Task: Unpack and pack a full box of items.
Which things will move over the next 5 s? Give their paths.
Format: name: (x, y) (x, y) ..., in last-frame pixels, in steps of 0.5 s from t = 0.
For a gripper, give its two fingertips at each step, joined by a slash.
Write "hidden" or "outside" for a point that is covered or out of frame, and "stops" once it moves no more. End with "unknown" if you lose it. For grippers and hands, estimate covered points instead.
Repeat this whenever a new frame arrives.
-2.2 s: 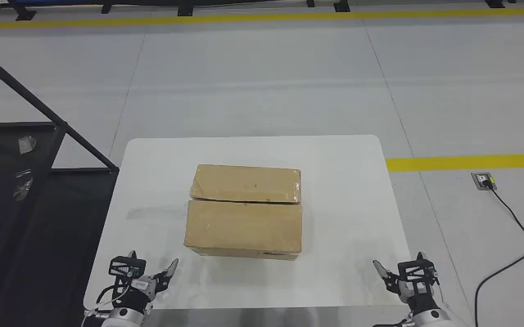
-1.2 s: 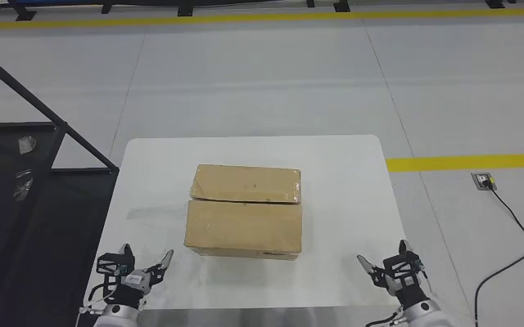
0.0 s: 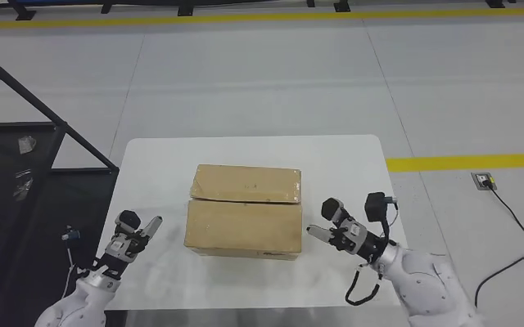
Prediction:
robot's left gripper: (130, 214)/(161, 220) (140, 210)/(168, 216) (145, 206)/(167, 210) (149, 207)/(170, 214) (160, 223)/(183, 245) (169, 237)/(194, 266) (169, 236)/(195, 266) (171, 235)/(197, 264) (171, 235)/(197, 264) (172, 240)/(199, 268) (173, 238)/(198, 269)
robot's right gripper: (307, 233)/(325, 203) (299, 224)/(313, 202) (302, 224)/(301, 210) (312, 242)/(291, 223) (295, 286)/(284, 257) (309, 240)/(283, 225) (286, 221)/(275, 225) (285, 188)/(281, 210) (286, 150)/(282, 170) (277, 132)/(286, 149) (272, 132)/(277, 147)

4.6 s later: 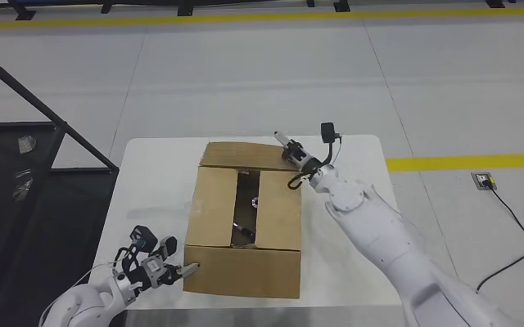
robot's left gripper: (173, 240)/(199, 269) (169, 236)/(194, 266) (147, 228)/(171, 247) (154, 231)/(180, 256) (174, 224)/(206, 248) (145, 220)/(178, 235) (131, 226)/(164, 240) (134, 226)/(167, 239) (124, 222)/(166, 222) (116, 211)/(163, 209) (108, 219)/(155, 214)
robot's right gripper: (276, 133)/(287, 150) (265, 138)/(265, 153) (226, 187)/(244, 205) (219, 177)/(226, 201) (203, 174)/(205, 194) (199, 192)/(200, 202) (226, 200)/(220, 202) (213, 188)/(220, 200) (206, 187)/(214, 199) (209, 190)/(216, 200) (206, 192)/(214, 202)

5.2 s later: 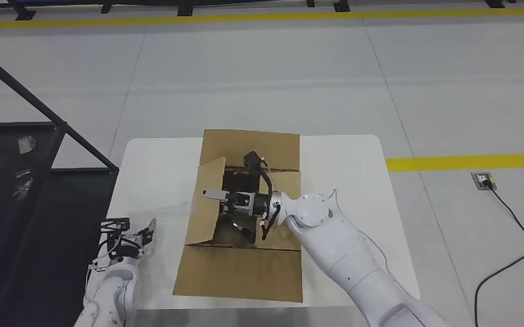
robot's left gripper: (111, 224)/(158, 221) (99, 232)/(146, 227) (88, 244)/(128, 252) (113, 223)/(147, 231) (121, 222)/(157, 226) (114, 220)/(151, 224) (134, 209)/(170, 232) (215, 207)/(242, 225) (219, 214)/(242, 225) (253, 219)/(273, 217) (267, 216)/(282, 215)
robot's right gripper: (206, 192)/(214, 202) (179, 189)/(195, 198) (145, 203)/(175, 203) (145, 204)/(175, 203) (153, 223)/(162, 208) (161, 229)/(166, 211) (215, 250)/(219, 209) (331, 278)/(324, 228) (326, 269)/(322, 223) (346, 267)/(341, 225) (352, 271)/(346, 228)

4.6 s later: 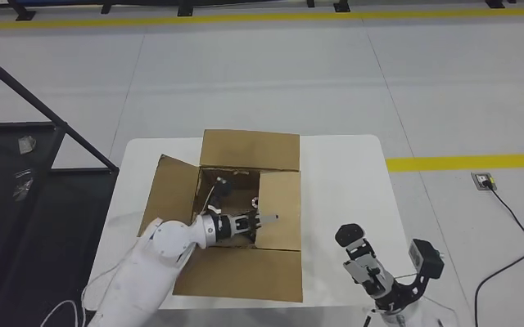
silver metal socket: (258, 204) (258, 204) (258, 204) hidden hidden (258, 204) hidden hidden (258, 204) (258, 204) (242, 198)
robot's left gripper: (258, 219)/(277, 217) (269, 215)/(284, 215) (294, 204)/(310, 207) (312, 208)/(337, 208) (310, 196)/(329, 197) (213, 173)/(209, 179) (132, 208)/(108, 214) stops
robot's right gripper: (349, 269)/(343, 226) (356, 271)/(350, 227) (437, 272)/(422, 229) (442, 272)/(427, 230) (408, 253)/(416, 209) (261, 210)/(308, 161) (224, 215)/(258, 180) (229, 221)/(262, 188) (239, 219)/(272, 194) (248, 209)/(265, 197) (234, 198)/(240, 192)

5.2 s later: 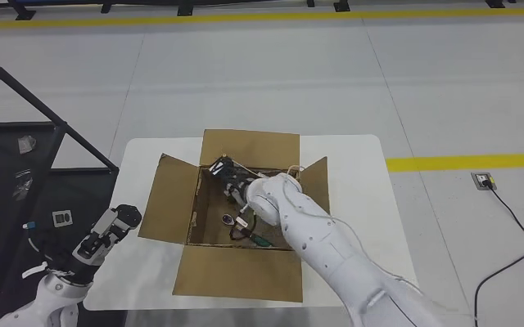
silver metal socket: (234, 195) (293, 193) (341, 185) (360, 187) (365, 192) (366, 197) stops
robot's left gripper: (134, 209)/(110, 213) (134, 209)/(110, 213) (134, 209)/(110, 213) (134, 209)/(110, 213) (134, 209)/(110, 213) (134, 209)/(110, 213) (133, 209)/(110, 213) (111, 216)/(89, 215) (124, 218)/(112, 215) (131, 217)/(130, 214) (134, 218)/(135, 216)
robot's right gripper: (227, 192)/(233, 186) (286, 181)/(295, 177) (334, 179)/(343, 178) (357, 182)/(366, 182) (362, 191)/(370, 192) (355, 194)/(375, 197) (342, 160)/(397, 161) (236, 177)/(278, 139) (217, 231)/(242, 192) (216, 245)/(246, 213) (224, 245)/(248, 219)

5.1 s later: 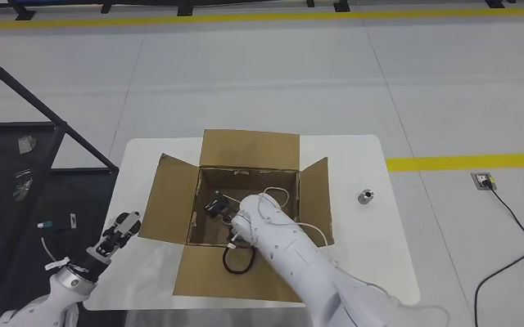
green-handled ratchet wrench: (248, 232) (252, 229) (256, 225) (260, 222) (260, 222) (260, 222) (261, 222) (261, 222) hidden hidden hidden
robot's right gripper: (226, 243)/(248, 220) (232, 237)/(247, 221) (243, 219)/(247, 216) (249, 220)/(261, 211) (249, 220)/(261, 211) (245, 223)/(264, 209) (230, 226)/(264, 203) (241, 221)/(260, 208) (248, 220)/(260, 212) (244, 213)/(244, 213) (228, 214)/(229, 214)

